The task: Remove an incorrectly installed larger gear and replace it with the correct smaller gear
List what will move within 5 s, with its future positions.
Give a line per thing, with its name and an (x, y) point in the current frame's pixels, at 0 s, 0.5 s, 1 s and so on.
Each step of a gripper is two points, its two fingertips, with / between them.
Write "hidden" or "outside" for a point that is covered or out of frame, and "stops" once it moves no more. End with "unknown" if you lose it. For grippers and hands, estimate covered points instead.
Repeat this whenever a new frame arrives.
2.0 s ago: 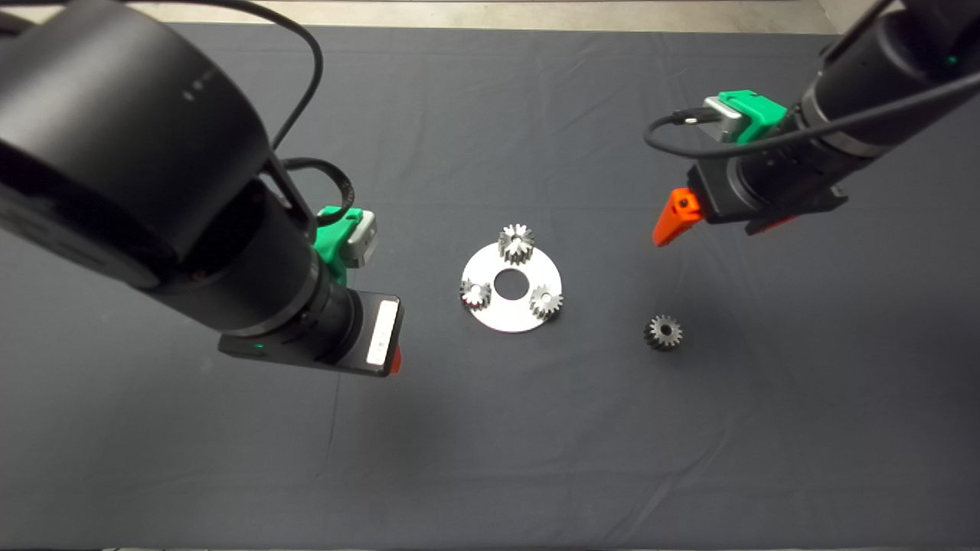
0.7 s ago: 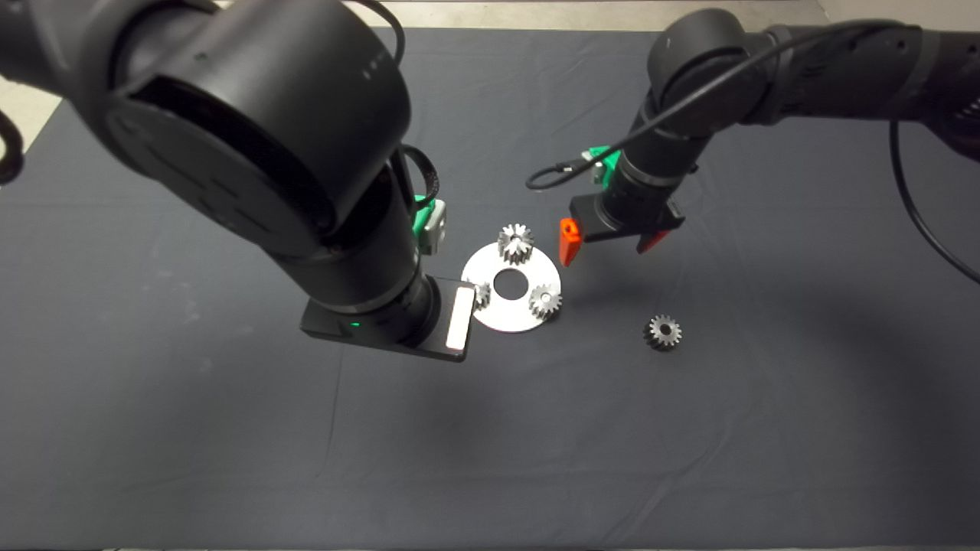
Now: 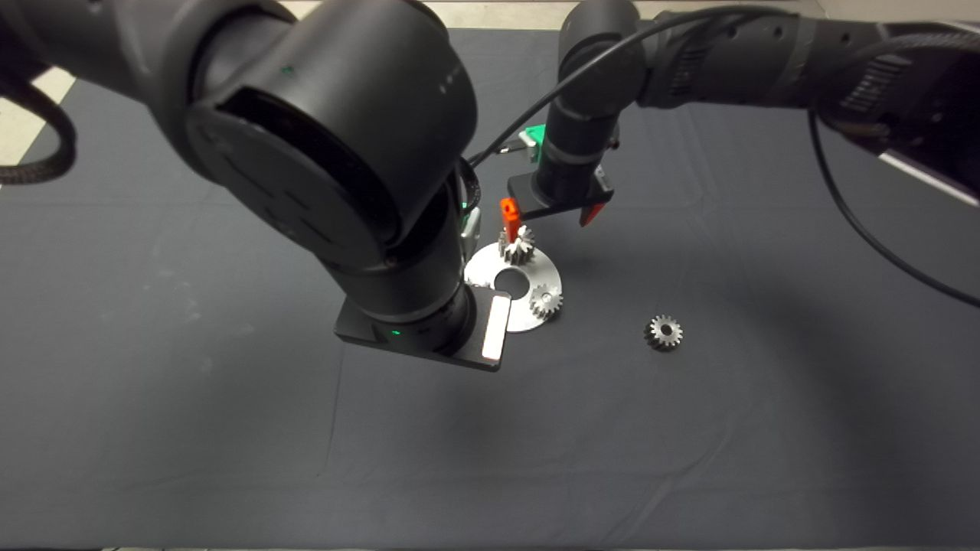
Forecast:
robot's left gripper: (397, 341)/(463, 351) (417, 341)/(483, 352) (422, 334)/(488, 344) (442, 328)/(508, 338) (444, 327)/(509, 337) (446, 327)/(511, 338) (448, 330)/(514, 341) (448, 334)/(514, 346) (448, 335)/(514, 348) (454, 336)/(519, 350) (457, 335)/(522, 348)
robot's right gripper: (520, 242)/(582, 229) (510, 251)/(570, 238) (505, 259)/(563, 245) (507, 272)/(562, 256) (508, 268)/(562, 253) (508, 260)/(559, 244) (499, 269)/(547, 251) (495, 265)/(539, 247) (510, 260)/(554, 246) (510, 256)/(555, 245) (514, 249)/(554, 240)

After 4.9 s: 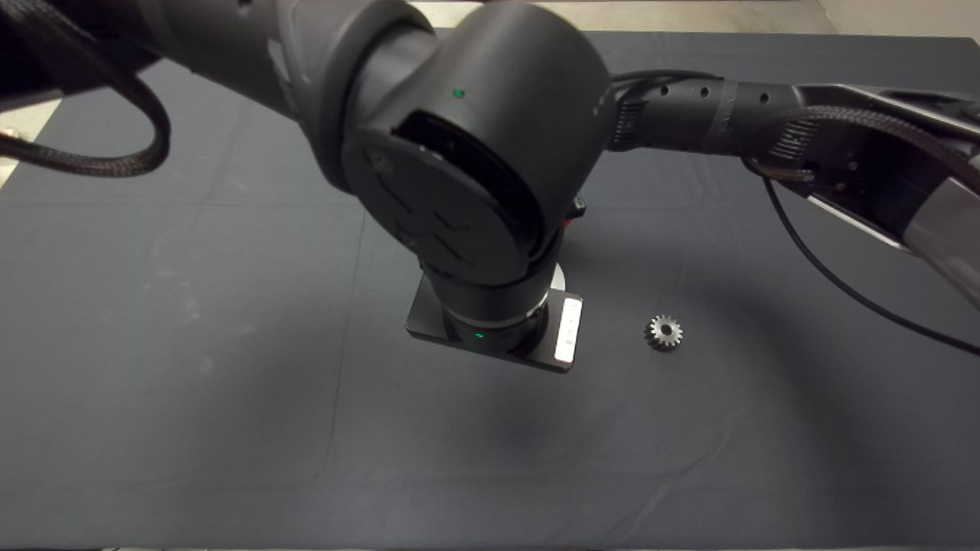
larger metal gear: hidden hidden hidden hidden hidden hidden (737, 207) (718, 254) (709, 285) (697, 291) hidden
robot's right gripper: (514, 249)/(556, 239) (514, 250)/(554, 240) (516, 250)/(550, 242) (518, 249)/(548, 242) (518, 248)/(546, 242) (524, 212)/(553, 207) (629, 159)/(661, 157) (699, 264)/(730, 263) (701, 290)/(732, 288) (697, 289)/(730, 287) (691, 291)/(731, 288)

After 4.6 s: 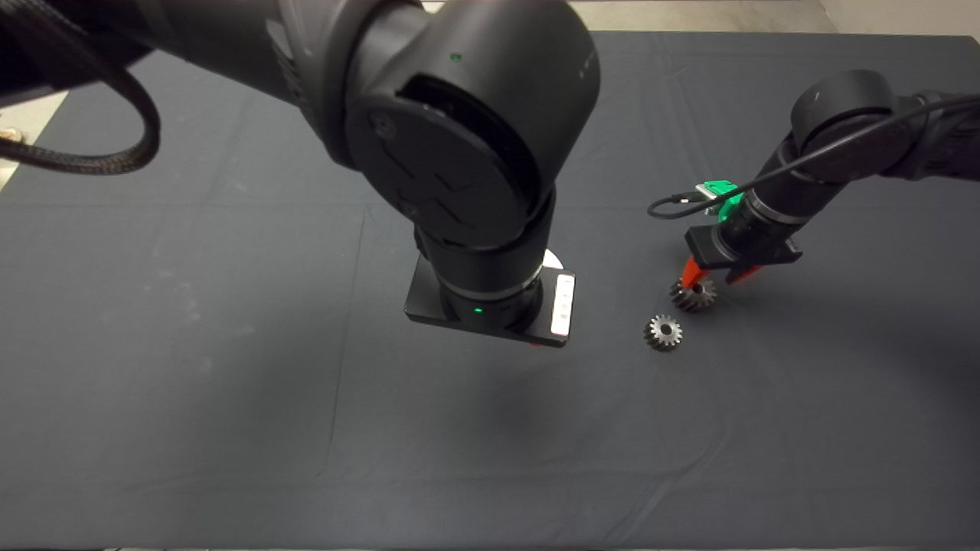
robot's right gripper: (695, 289)/(730, 287) (687, 297)/(728, 294) (652, 323)/(697, 317) (650, 312)/(696, 308) (642, 320)/(686, 317) (641, 328)/(685, 324) (646, 321)/(688, 318) (645, 329)/(687, 326) (643, 337)/(685, 334) (654, 338)/(697, 336) (643, 344)/(686, 341)

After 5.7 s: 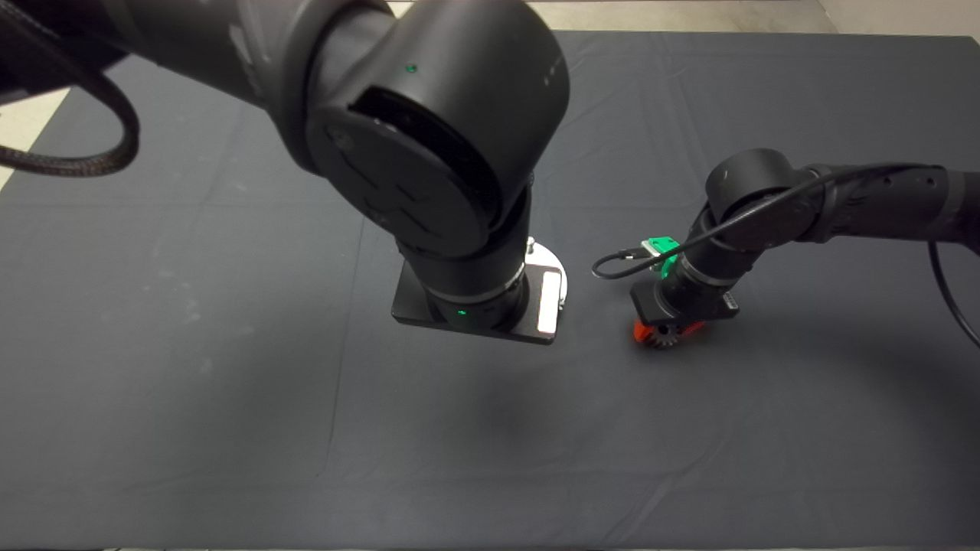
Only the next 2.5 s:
smaller metal gear: (663, 332) (662, 332) (669, 283) (680, 210) (668, 158) (595, 167)
robot's right gripper: (645, 341)/(679, 338) (648, 341)/(675, 339) (648, 339)/(674, 337) (666, 236)/(694, 234) (662, 165)/(693, 162) (611, 172)/(638, 171)

